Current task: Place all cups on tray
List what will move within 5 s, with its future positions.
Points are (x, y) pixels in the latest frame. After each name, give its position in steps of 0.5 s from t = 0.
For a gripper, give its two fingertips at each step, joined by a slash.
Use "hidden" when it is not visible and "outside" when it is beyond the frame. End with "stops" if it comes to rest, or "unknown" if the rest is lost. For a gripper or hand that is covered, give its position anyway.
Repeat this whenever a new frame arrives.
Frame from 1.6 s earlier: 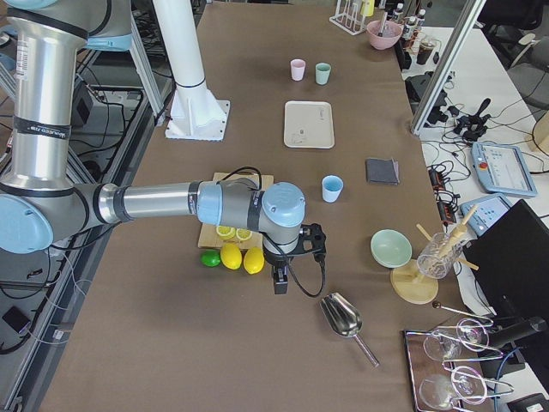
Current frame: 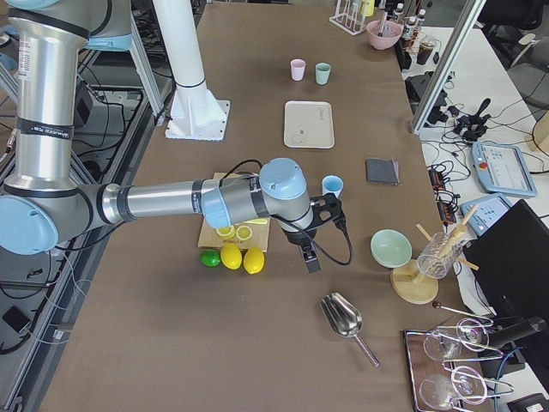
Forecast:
green cup: (323, 74) (323, 74) (323, 74) (323, 74) (323, 74) (323, 74) (325, 75) (326, 78) (324, 87) (323, 96) (323, 101)
robot's left gripper: outside outside outside/(323, 3) (328, 26)/(324, 32) (329, 49)/(326, 57) (326, 62)/(324, 66) (324, 65)/(324, 65) (326, 70)/(326, 70) (323, 85)/(323, 85) (323, 92)/(323, 92) (326, 84)/(326, 88)
robot's right gripper: (304, 239)/(314, 267) (319, 210)/(326, 237) (331, 179)/(335, 204) (331, 168)/(333, 190) (329, 168)/(331, 189) (328, 171)/(330, 191) (329, 174)/(331, 194) (336, 178)/(338, 197) (338, 181)/(340, 200) (337, 181)/(339, 200) (334, 184)/(336, 201)

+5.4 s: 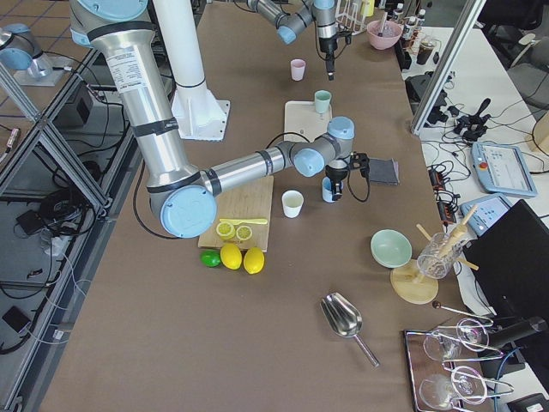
blue cup: (332, 190) (337, 179) (340, 161) (336, 143) (324, 134) (322, 131) (322, 131) (322, 131) (322, 131) hidden hidden
pink cup: (298, 70) (298, 70) (298, 70) (298, 70) (298, 70) (298, 70) (298, 70) (297, 70) (297, 72) (298, 80) (299, 87)
robot's left gripper: (332, 71)/(331, 78) (336, 51)/(334, 58) (330, 40)/(326, 48) (323, 38)/(318, 47) (321, 38)/(316, 46) (317, 39)/(313, 47) (306, 50)/(302, 58) (299, 59)/(298, 63) (297, 59)/(297, 59) (302, 62)/(302, 62) (301, 78)/(301, 78)
robot's right gripper: (334, 190)/(335, 200) (337, 187)/(337, 188) (342, 163)/(342, 164) (335, 140)/(335, 140) (322, 131)/(322, 132) (323, 126)/(321, 132) (332, 113)/(329, 129) (336, 119)/(334, 137) (336, 137)/(336, 156) (323, 173)/(325, 193) (310, 195)/(313, 218)

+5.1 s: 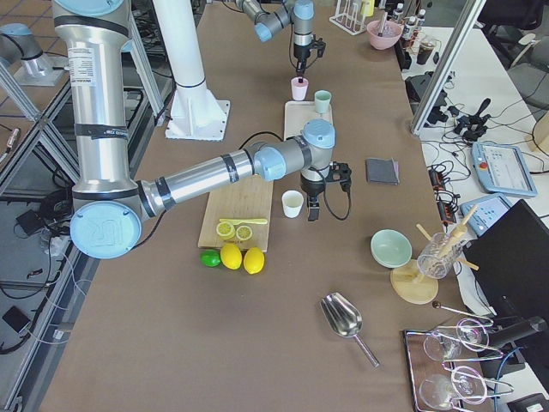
pink cup: (299, 88) (299, 94) (299, 99) (299, 102) (299, 102) (299, 102) hidden hidden hidden hidden (299, 102)
cream white cup: (293, 203) (293, 203) (293, 203) (292, 204) (291, 204) (300, 183) (302, 162) (299, 144) (296, 129) stops
robot's left gripper: (300, 80)/(300, 81) (300, 89)/(300, 90) (305, 82)/(302, 89) (316, 66)/(313, 74) (319, 63)/(315, 71) (324, 56)/(320, 64) (331, 38)/(326, 46) (332, 35)/(327, 42) (333, 34)/(327, 42) (333, 24)/(327, 31) outside
robot's right gripper: (309, 197)/(311, 219) (306, 201)/(307, 223) (303, 195)/(303, 217) (297, 197)/(297, 217) (291, 207)/(291, 215) (298, 190)/(298, 191) (306, 147)/(306, 148) (297, 130)/(296, 130) (295, 128)/(294, 130) (311, 120)/(308, 133) (331, 141)/(331, 159)

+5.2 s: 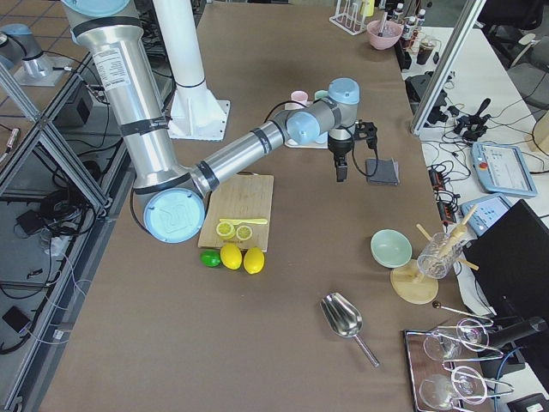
robot's right gripper: (336, 159)/(340, 180) (333, 202)/(341, 226) (293, 253)/(297, 282) (282, 263)/(283, 293) (278, 262)/(279, 293) (278, 262)/(279, 292) (279, 261)/(280, 291) stops

